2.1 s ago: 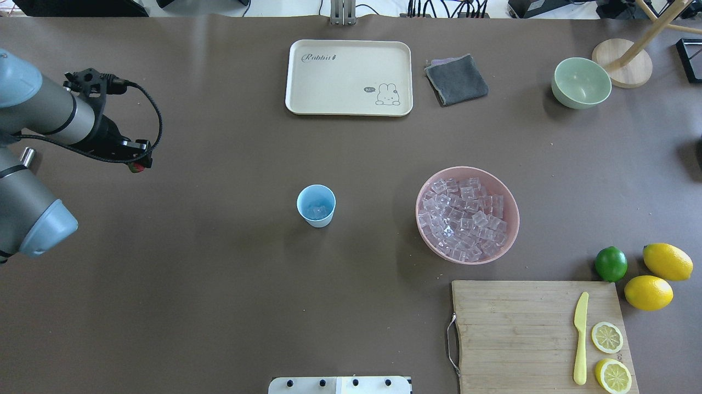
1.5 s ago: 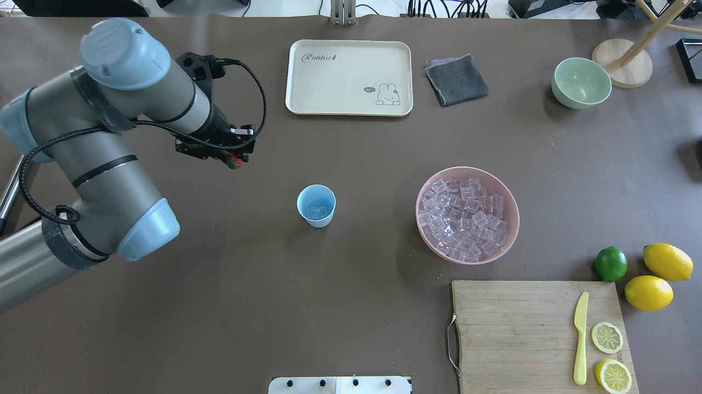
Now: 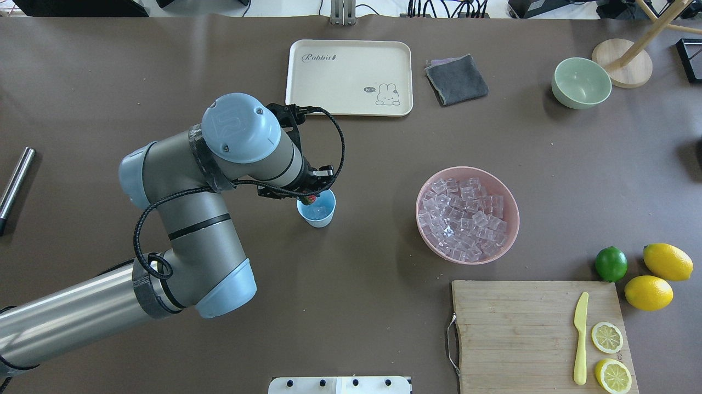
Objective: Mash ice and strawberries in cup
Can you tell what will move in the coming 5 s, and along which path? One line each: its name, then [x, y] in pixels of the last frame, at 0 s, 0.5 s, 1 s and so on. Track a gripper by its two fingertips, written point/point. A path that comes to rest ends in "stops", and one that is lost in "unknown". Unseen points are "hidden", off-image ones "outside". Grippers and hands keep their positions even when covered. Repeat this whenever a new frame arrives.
steel muddler with black tip: [13, 190] [13, 190] [13, 190] hidden [13, 190] [13, 190] [13, 190] [11, 190] [24, 180] [78, 135] [143, 93]
robot's left gripper: [306, 196]/[321, 193] [285, 198]/[319, 192] [204, 165]/[245, 162] [91, 122]/[129, 127] [7, 128]/[44, 135] outside/[32, 155] [3, 166]/[37, 172] [15, 174]/[29, 176] [42, 154]/[53, 157] [103, 93]/[113, 96] [158, 50]/[167, 52]

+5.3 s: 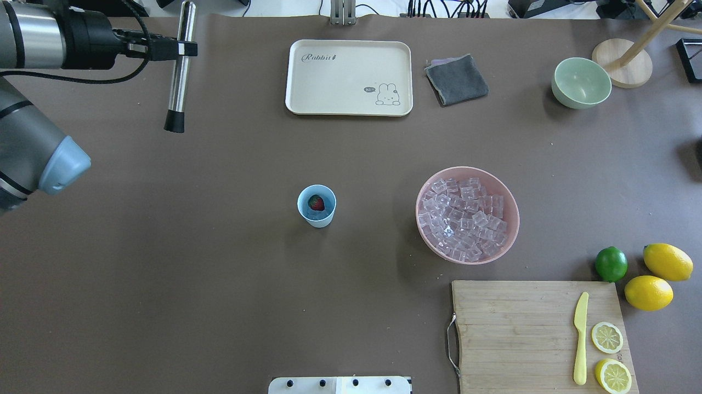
steel muddler with black tip: [181, 68] [221, 92] [261, 116] [301, 140] [307, 148] [311, 155] [310, 158] [314, 172] [314, 173] [314, 175] [312, 168]
robot's left gripper: [195, 48]/[203, 51] [268, 63]/[277, 68] [300, 88]/[308, 97] [309, 122]/[316, 132] [313, 141]/[320, 151] [316, 137]/[323, 147] [314, 141]/[321, 152] [317, 152]/[324, 162] [312, 131]/[320, 141] [316, 153]/[324, 163] [318, 153]/[326, 163]

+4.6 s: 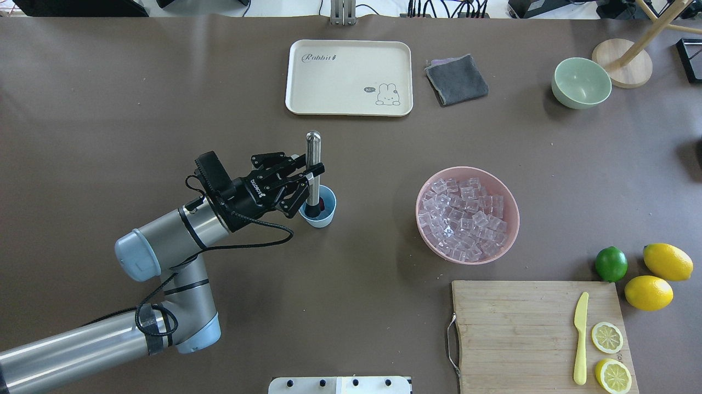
steel muddler with black tip: [314, 175] [311, 164] [280, 141] [238, 122] [136, 124] [59, 150] hidden hidden [1, 194] stops
robot's left gripper: [317, 157]/[325, 166] [316, 147]/[324, 157] [280, 118]/[287, 123] [239, 101]/[246, 101] [141, 107]/[148, 104] [39, 145]/[49, 145] outside outside outside/[8, 190] outside outside

